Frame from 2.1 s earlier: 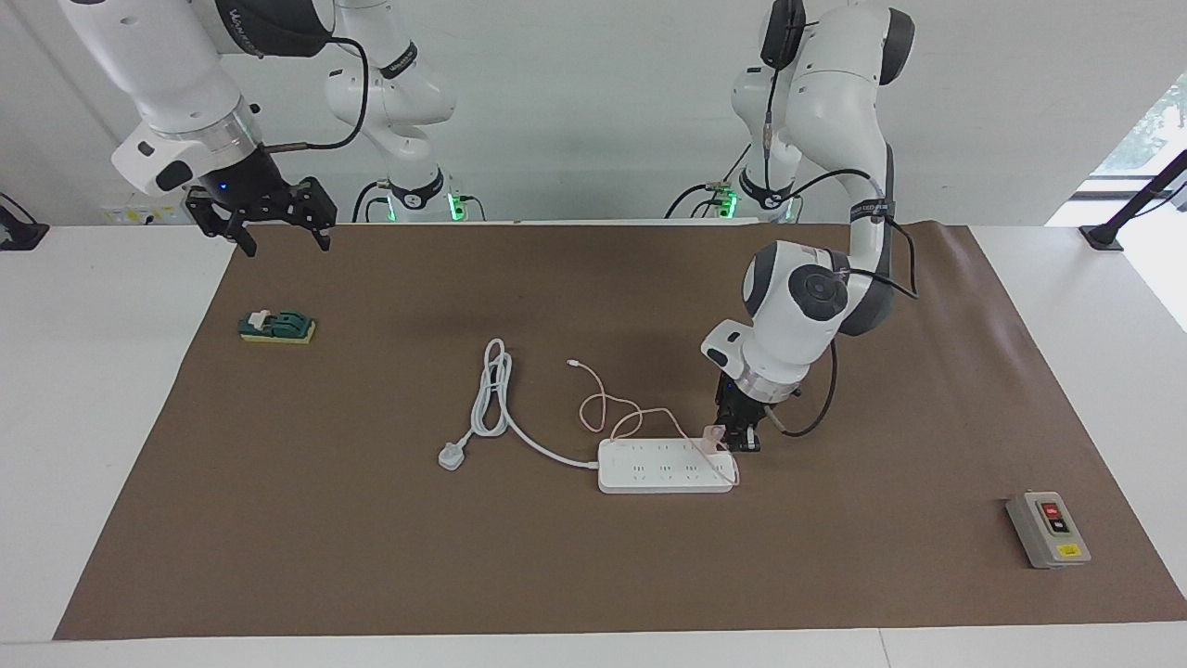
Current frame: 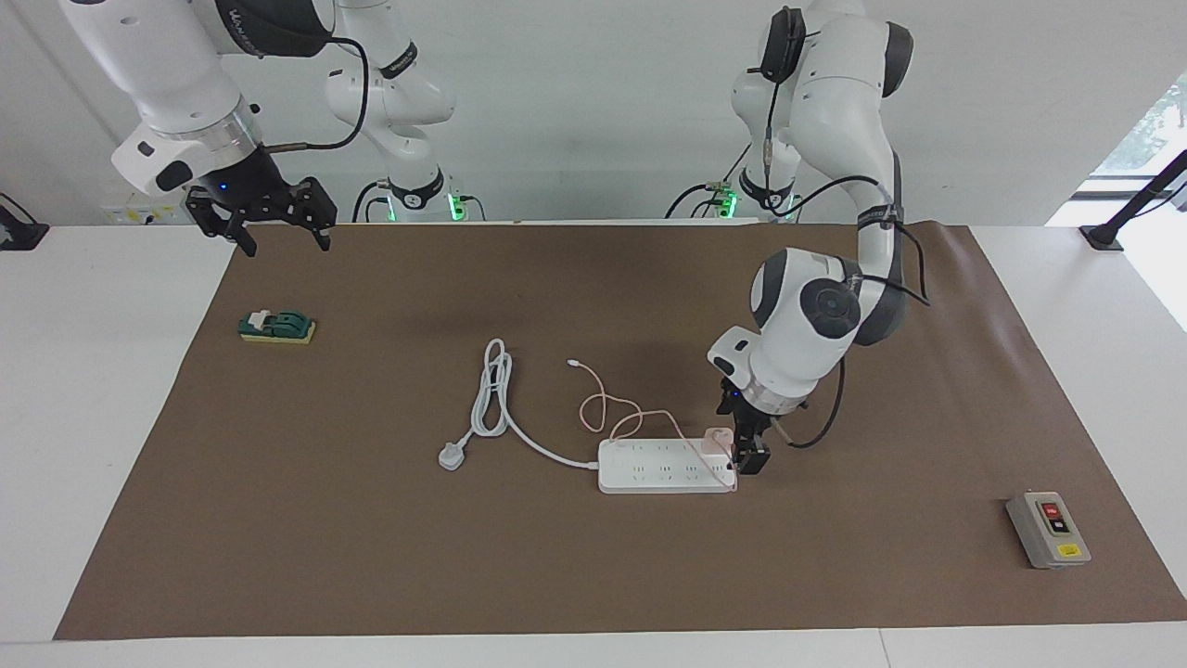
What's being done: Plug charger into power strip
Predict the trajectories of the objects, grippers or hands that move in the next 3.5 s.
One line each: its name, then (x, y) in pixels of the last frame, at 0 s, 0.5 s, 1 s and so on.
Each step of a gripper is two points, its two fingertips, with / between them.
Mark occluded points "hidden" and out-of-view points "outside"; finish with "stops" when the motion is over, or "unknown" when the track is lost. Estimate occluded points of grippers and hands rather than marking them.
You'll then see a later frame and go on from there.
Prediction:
robot's left gripper: (732, 410)/(745, 461) (767, 378)/(785, 428) (778, 319)/(815, 366) (840, 241)/(904, 260) (889, 235)/(948, 230) (887, 238)/(945, 231) (891, 239)/(952, 236) (900, 244)/(964, 245)

